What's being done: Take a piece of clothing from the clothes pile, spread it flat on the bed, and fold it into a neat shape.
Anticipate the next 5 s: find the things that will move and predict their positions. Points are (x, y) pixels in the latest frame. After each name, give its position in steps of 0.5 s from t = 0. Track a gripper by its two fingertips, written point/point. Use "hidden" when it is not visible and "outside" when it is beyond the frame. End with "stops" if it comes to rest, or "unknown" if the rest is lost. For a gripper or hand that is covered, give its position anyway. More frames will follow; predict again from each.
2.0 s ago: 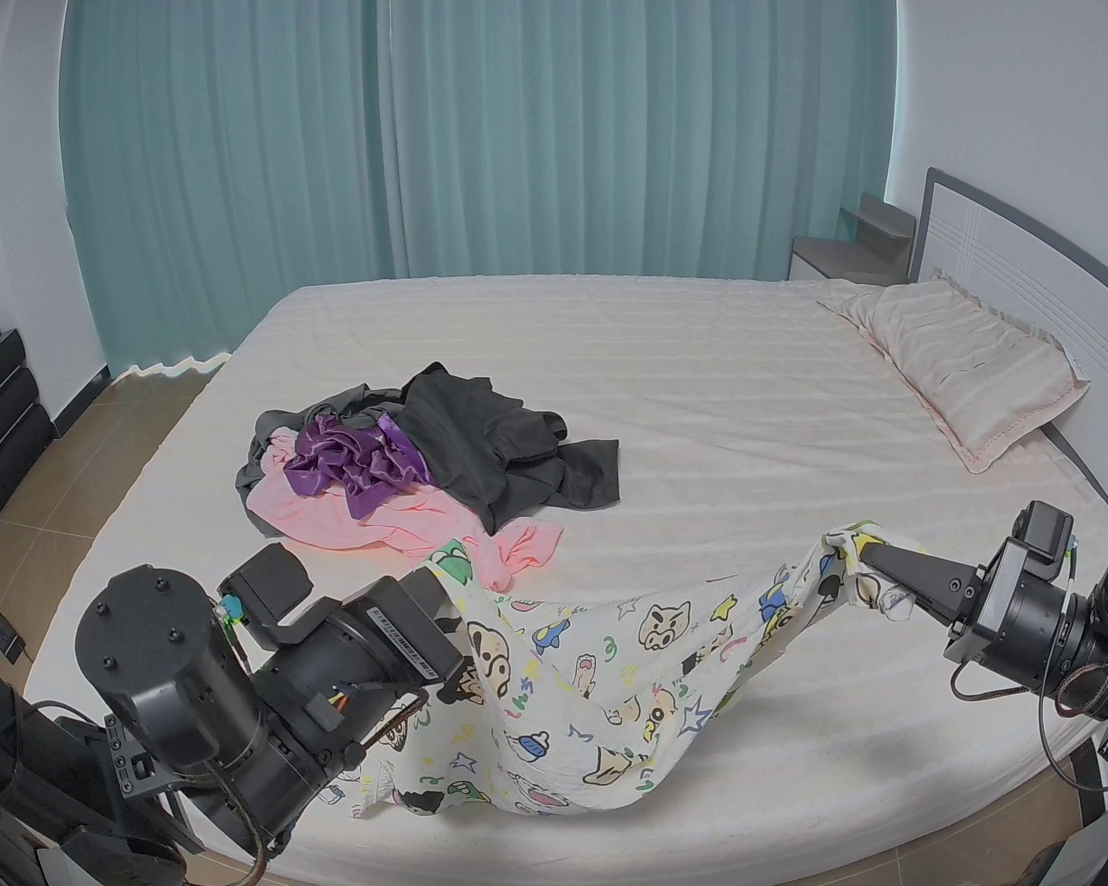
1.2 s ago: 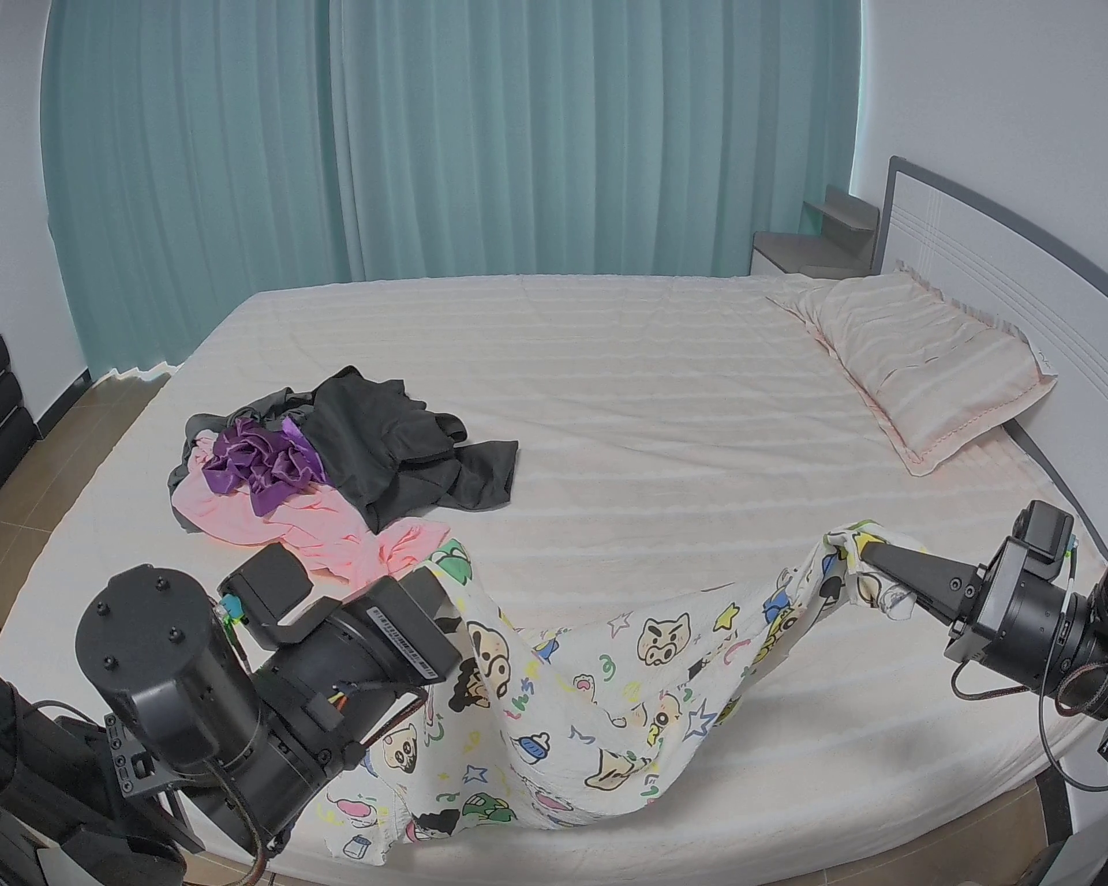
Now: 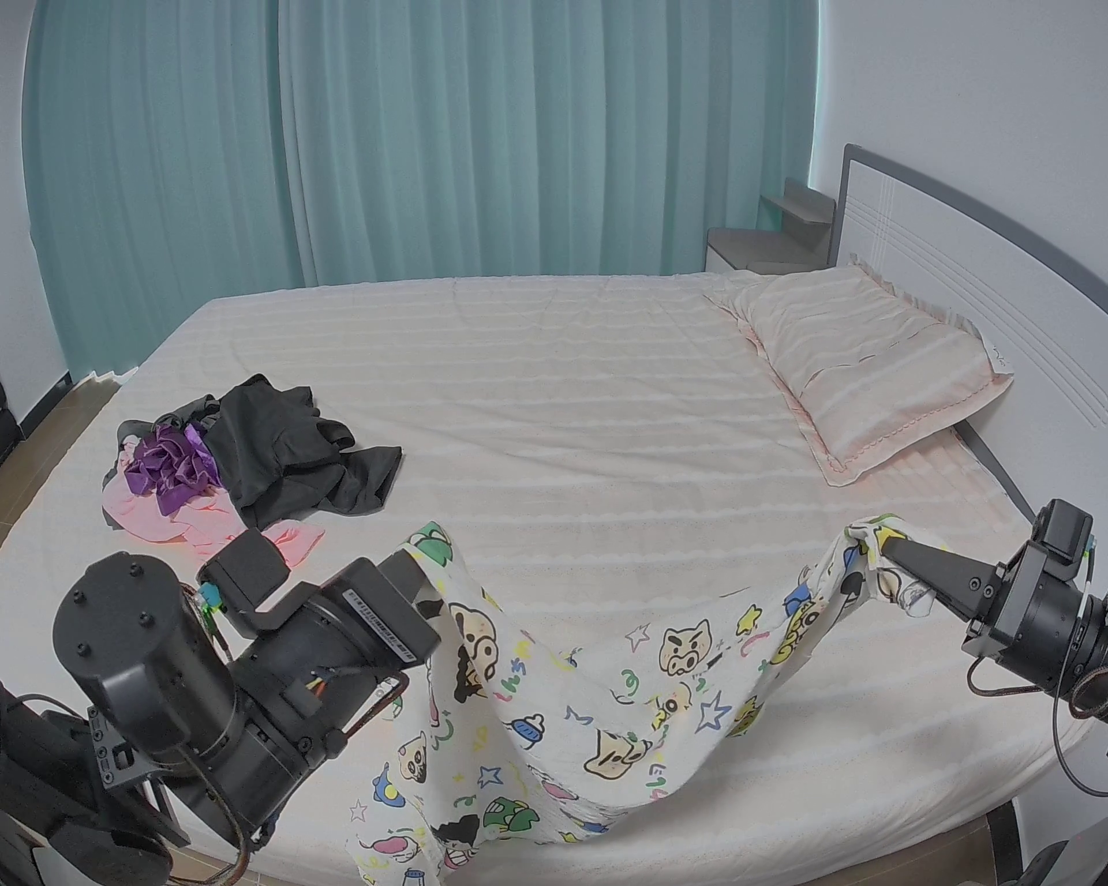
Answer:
white cartoon-print shirt: (582, 710) (611, 677) (632, 637) (602, 567) (582, 481) (658, 547) (679, 585) (687, 562) (657, 577) (624, 568) (609, 517)
robot's left gripper: (435, 536)/(438, 535) (370, 511)/(373, 509) (246, 448)/(249, 446) (169, 398)/(171, 396) (200, 351)/(202, 349) (263, 451)/(266, 449) (281, 504)/(283, 502) (273, 497)/(276, 496) (208, 442)/(210, 440) (201, 425)/(204, 423) (263, 398)/(266, 396)
robot's right gripper: (890, 544)/(890, 547) (958, 501)/(957, 503) (1057, 421)/(1053, 423) (1063, 283)/(1058, 288) (939, 251)/(939, 256) (950, 303)/(950, 307) (978, 361)/(977, 365) (1015, 342)/(1013, 346) outside/(1103, 272) (1008, 246)/(1006, 251) (897, 263)/(898, 268)

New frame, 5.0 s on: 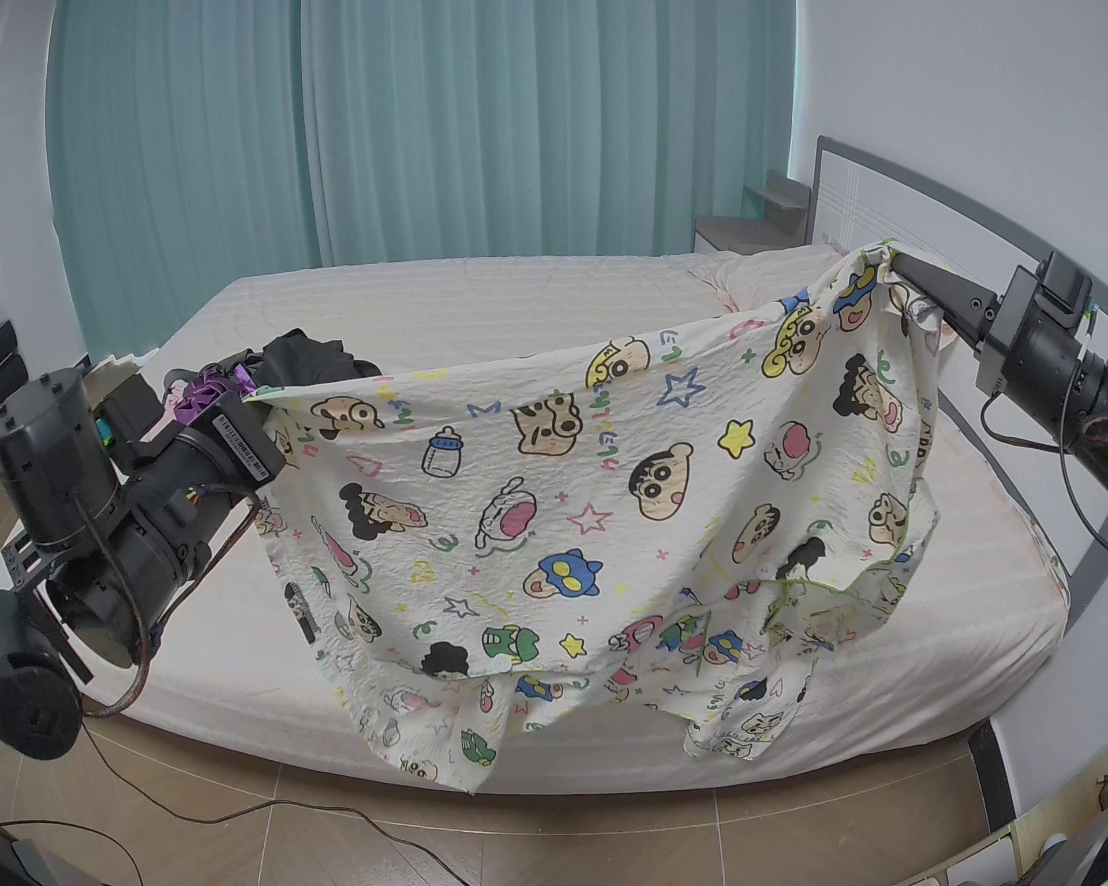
white cartoon-print shirt: (609, 517) (606, 536) (618, 568) (620, 595) (613, 628) (623, 661) (625, 677) stops
robot's left gripper: (263, 398)/(266, 396) (298, 402)/(301, 400) (331, 415)/(334, 413) (351, 450)/(354, 449) (376, 470)/(379, 468) (366, 481)/(424, 449) (328, 485)/(387, 441) (296, 541)/(354, 485) (304, 560)/(358, 490) stops
robot's right gripper: (897, 263)/(898, 268) (874, 283)/(876, 287) (856, 309)/(859, 313) (838, 344)/(840, 348) (829, 396)/(832, 399) (800, 415)/(818, 443) (803, 431)/(837, 481) (832, 546)/(872, 582) (817, 606)/(861, 629) (809, 631)/(832, 642) (853, 631)/(854, 632)

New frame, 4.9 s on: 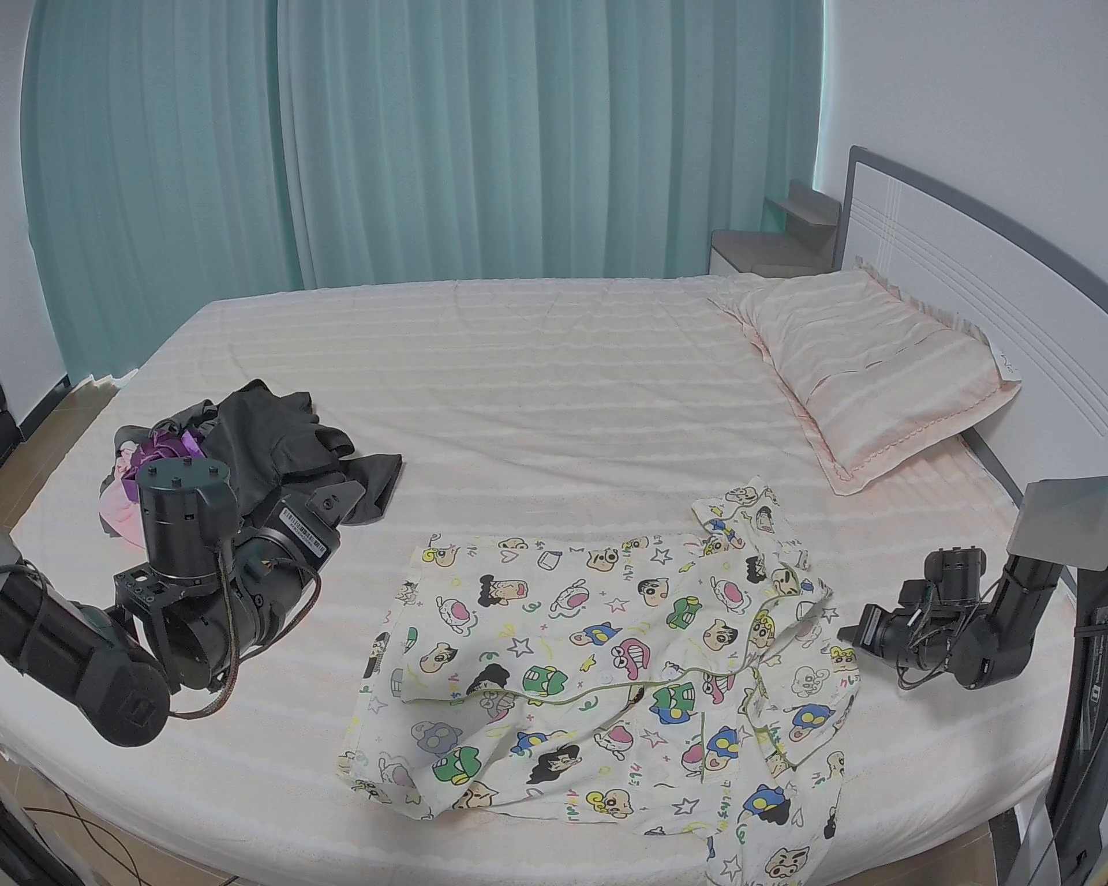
white cartoon-print shirt: (627, 677) (642, 675) (649, 675) (649, 675) (649, 675) (649, 673) (648, 662) (658, 657) (683, 658) (699, 674) (699, 693)
robot's left gripper: (305, 563)/(358, 493) (302, 564)/(355, 494) (302, 567)/(356, 497) (352, 632)/(413, 573) (368, 665)/(430, 611) (346, 657)/(403, 601) (342, 662)/(395, 601) (332, 652)/(382, 589) (341, 637)/(392, 574) (393, 611)/(446, 550) (432, 595)/(490, 545)
robot's right gripper: (843, 633)/(844, 633) (904, 622)/(906, 623) (913, 620)/(918, 623) (899, 572)/(935, 616) (873, 622)/(911, 671) (858, 634)/(893, 684) (853, 638)/(889, 687) (846, 641)/(884, 689) stops

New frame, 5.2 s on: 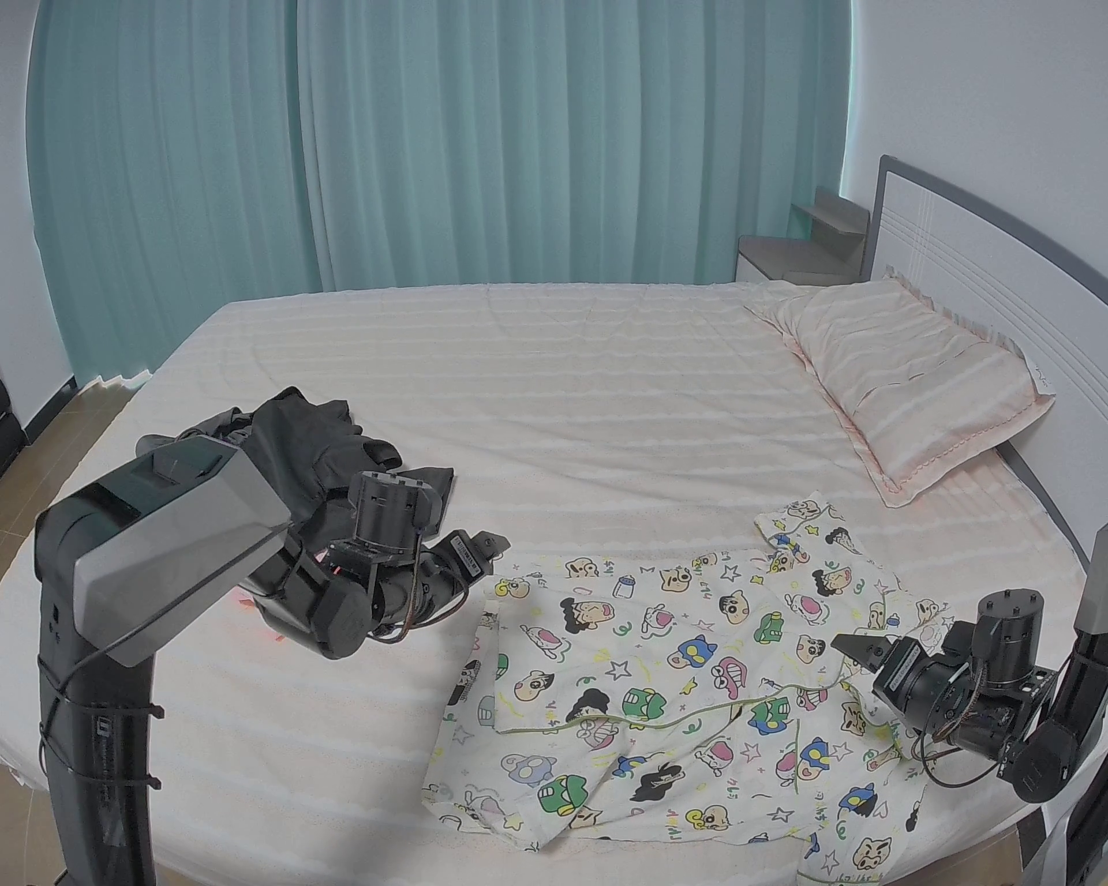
robot's left gripper: (443, 590)/(503, 545) (466, 589)/(524, 549) (498, 569)/(505, 563) (470, 533)/(472, 532) (424, 562)/(474, 519) (403, 519)/(452, 470) (431, 617)/(493, 580) (459, 651)/(528, 626) (469, 660)/(537, 637) (475, 659)/(543, 638) (485, 640)/(488, 639)

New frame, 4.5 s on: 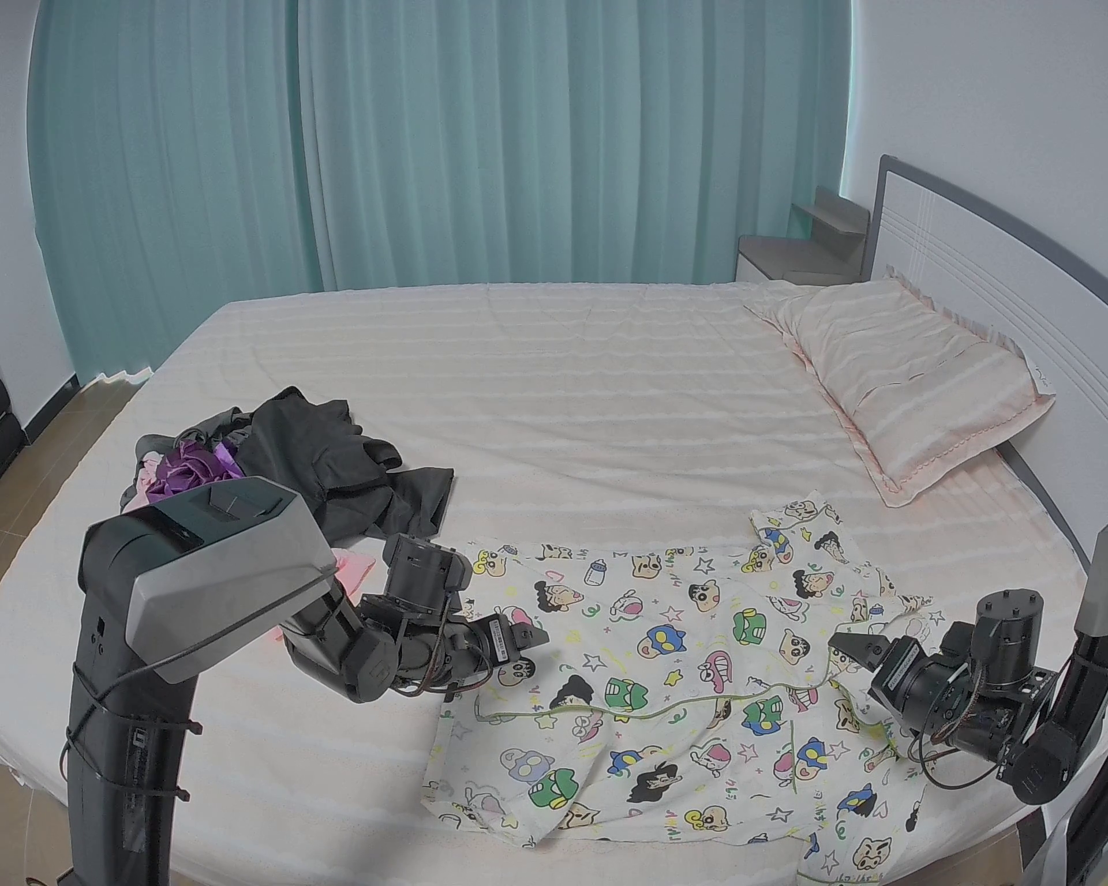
robot's left gripper: (475, 659)/(543, 638) (485, 640)/(488, 639) (457, 623)/(459, 622) (436, 621)/(438, 620) (407, 601)/(410, 599) (360, 621)/(362, 620) (453, 719)/(456, 717) (532, 771)/(535, 770) (486, 794)/(565, 755) (490, 805)/(570, 767) (509, 807)/(571, 781)
robot's right gripper: (835, 640)/(872, 688) (835, 640)/(872, 688) (835, 639)/(873, 688) (838, 638)/(874, 687) (869, 601)/(907, 647) (893, 549)/(933, 591) (902, 594)/(942, 636) (895, 624)/(928, 676) (884, 639)/(919, 689) stops

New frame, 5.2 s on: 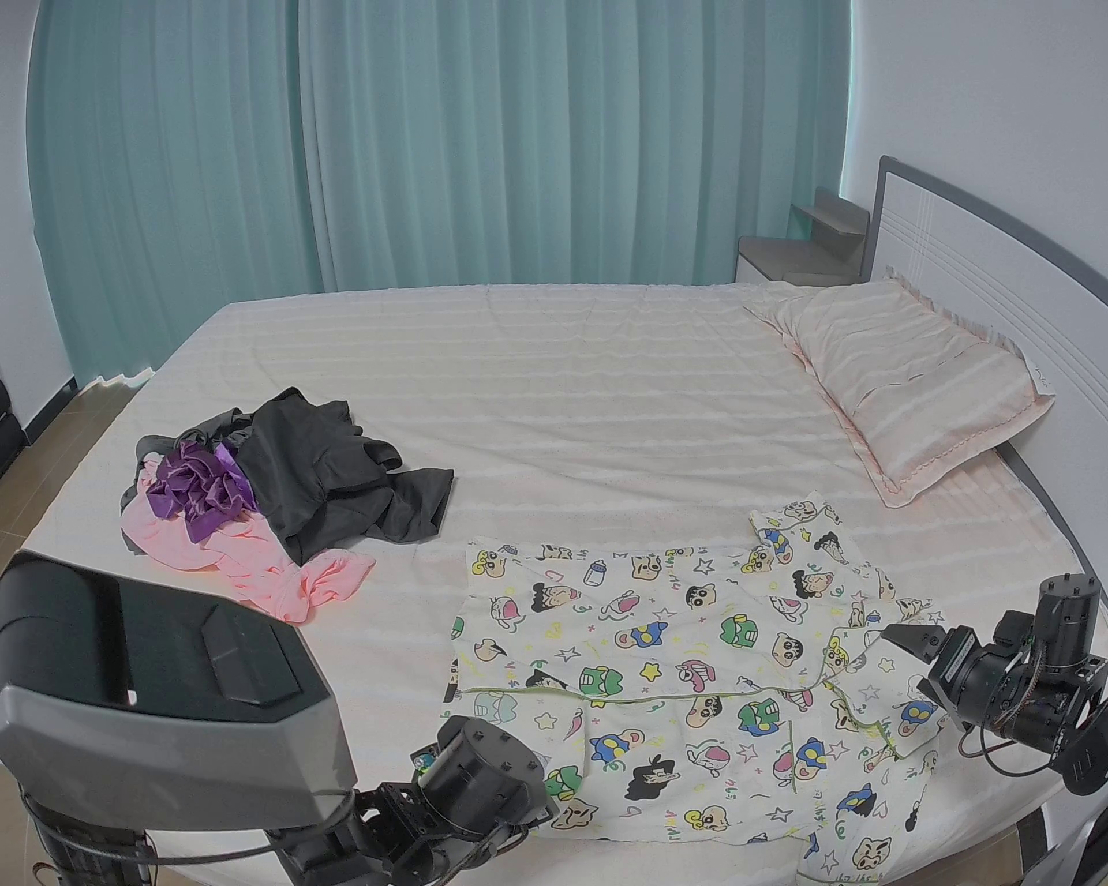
white cartoon-print shirt: (687, 690) (686, 691) (684, 692) (684, 692) (684, 692) (688, 673) (694, 642) (694, 634) stops
robot's left gripper: (523, 790)/(529, 787) (479, 732)/(483, 730) (437, 689)/(440, 688) (430, 683)/(435, 681) (374, 711)/(443, 680) (389, 764)/(457, 723) (396, 786)/(466, 749) (435, 761)/(505, 722) (442, 753)/(514, 717) (444, 743)/(504, 721) (437, 759)/(441, 758)
robot's right gripper: (887, 632)/(921, 683) (885, 632)/(919, 682) (887, 629)/(920, 680) (887, 628)/(920, 679) (889, 630)/(923, 680) (891, 649)/(931, 694) (897, 652)/(938, 695) (886, 674)/(930, 715) stops

